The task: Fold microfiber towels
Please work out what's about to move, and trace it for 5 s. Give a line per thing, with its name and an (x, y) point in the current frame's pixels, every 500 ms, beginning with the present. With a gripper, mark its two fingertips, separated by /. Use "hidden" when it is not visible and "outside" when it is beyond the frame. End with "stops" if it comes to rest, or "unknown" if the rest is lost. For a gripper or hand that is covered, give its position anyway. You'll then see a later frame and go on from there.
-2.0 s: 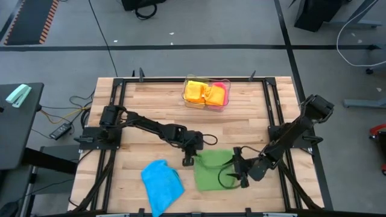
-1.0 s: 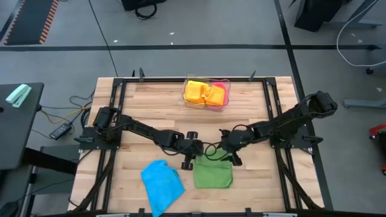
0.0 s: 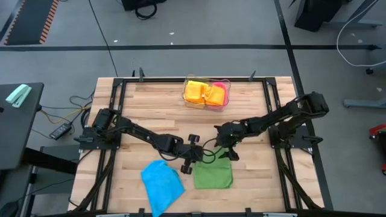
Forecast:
green microfiber towel: (213, 169) (213, 169) (213, 169) (212, 169) (212, 170) (213, 170) (213, 171) (213, 160) (214, 148) stops
robot's left gripper: (200, 156)/(200, 156) (200, 155)/(199, 156) (196, 156)/(196, 157) (196, 155)/(195, 157) (198, 151)/(198, 160) (197, 154)/(198, 163) (199, 159)/(199, 162) (201, 147)/(200, 148) (200, 136)/(200, 137) (201, 141)/(201, 142) (202, 146)/(202, 147)
robot's right gripper: (219, 159)/(215, 147) (219, 159)/(215, 149) (222, 159)/(219, 151) (224, 155)/(223, 153) (224, 158)/(224, 156) (224, 157)/(224, 155) (225, 158)/(225, 156) (226, 149)/(226, 147) (226, 132)/(225, 130) (226, 136)/(225, 135) (227, 140)/(227, 139)

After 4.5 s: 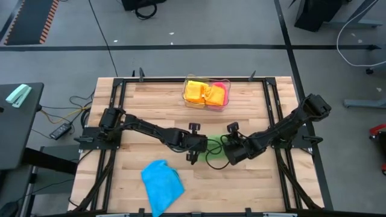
robot's left gripper: (201, 141)/(201, 142) (202, 146)/(202, 147) (202, 150)/(202, 151) (203, 154)/(203, 157) (203, 155)/(201, 164) (204, 154)/(202, 163) (208, 151)/(208, 158) (207, 152)/(207, 159) (203, 147)/(200, 152) (202, 142)/(200, 148) (203, 130)/(203, 137)
robot's right gripper: (226, 136)/(225, 135) (227, 140)/(227, 139) (228, 146)/(227, 145) (231, 156)/(229, 150) (233, 160)/(230, 151) (233, 159)/(231, 149) (224, 158)/(222, 149) (226, 157)/(225, 147) (230, 156)/(228, 147) (229, 155)/(228, 146) (231, 161)/(229, 152)

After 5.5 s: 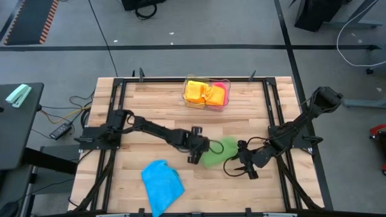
green microfiber towel: (220, 153) (224, 159) (225, 160) (225, 160) (225, 160) (225, 160) (225, 160) (225, 160) (226, 160) (225, 165) (227, 165)
robot's left gripper: (202, 143)/(201, 149) (211, 167)/(209, 173) (217, 168)/(215, 175) (222, 173)/(220, 183) (222, 179)/(221, 189) (223, 174)/(221, 183) (220, 171)/(217, 181) (219, 169)/(216, 176) (218, 172)/(218, 172) (221, 182)/(221, 184) (225, 172)/(225, 173)
robot's right gripper: (234, 169)/(231, 160) (238, 175)/(234, 166) (236, 176)/(233, 166) (236, 175)/(233, 166) (236, 176)/(233, 166) (236, 176)/(233, 166) (236, 176)/(233, 166) (235, 176)/(232, 166) (234, 176)/(232, 166) (228, 175)/(227, 165) (226, 177)/(225, 168)

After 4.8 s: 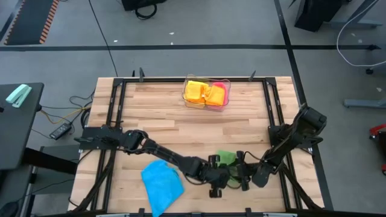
robot's left gripper: (224, 177)/(224, 178) (223, 167)/(223, 168) (222, 168)/(222, 169) (222, 169)/(222, 170) (225, 164)/(225, 166) (225, 156)/(225, 158) (227, 156)/(227, 159) (228, 154)/(227, 164) (224, 155)/(223, 164) (212, 158)/(211, 164) (211, 174)/(210, 177)
robot's right gripper: (227, 176)/(226, 166) (228, 177)/(226, 168) (233, 168)/(232, 158) (232, 149)/(234, 140) (230, 154)/(231, 145) (230, 158)/(231, 149) stops

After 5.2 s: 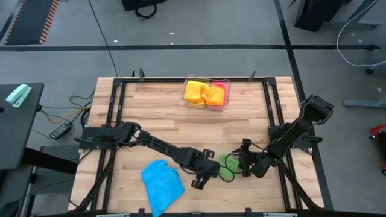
robot's left gripper: (209, 174)/(209, 175) (217, 176)/(217, 177) (225, 169)/(224, 174) (228, 160)/(228, 166) (229, 158)/(229, 164) (226, 159)/(226, 167) (229, 166)/(227, 177) (228, 166)/(226, 177) (229, 167)/(227, 178) (227, 166)/(225, 177) (225, 158)/(224, 167)
robot's right gripper: (232, 161)/(232, 152) (232, 161)/(232, 152) (232, 161)/(232, 152) (232, 162)/(232, 152) (232, 162)/(232, 152) (232, 162)/(232, 152) (232, 162)/(232, 152) (232, 162)/(232, 152) (232, 162)/(232, 153) (238, 164)/(237, 155) (236, 182)/(233, 172)

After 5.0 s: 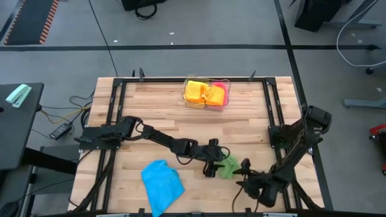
green microfiber towel: (227, 166) (225, 165) (225, 164) (225, 164) (228, 164) (232, 162) (233, 142) (227, 110) (222, 95) (217, 81) hidden
robot's left gripper: (225, 158)/(224, 167) (224, 156)/(223, 165) (223, 155)/(223, 162) (223, 158)/(222, 165) (222, 161)/(221, 168) (218, 164)/(217, 170) (212, 170)/(210, 174) (204, 161)/(204, 163) (197, 149)/(196, 150) (186, 133)/(186, 134) (182, 129)/(182, 130)
robot's right gripper: (236, 182)/(233, 172) (227, 179)/(223, 170) (227, 175)/(223, 166) (228, 168)/(225, 161) (228, 167)/(227, 165) (236, 165)/(235, 164) (237, 146)/(236, 145) (229, 114)/(229, 112) (222, 87)/(222, 85) (217, 83)/(217, 82) (214, 97)/(214, 95)

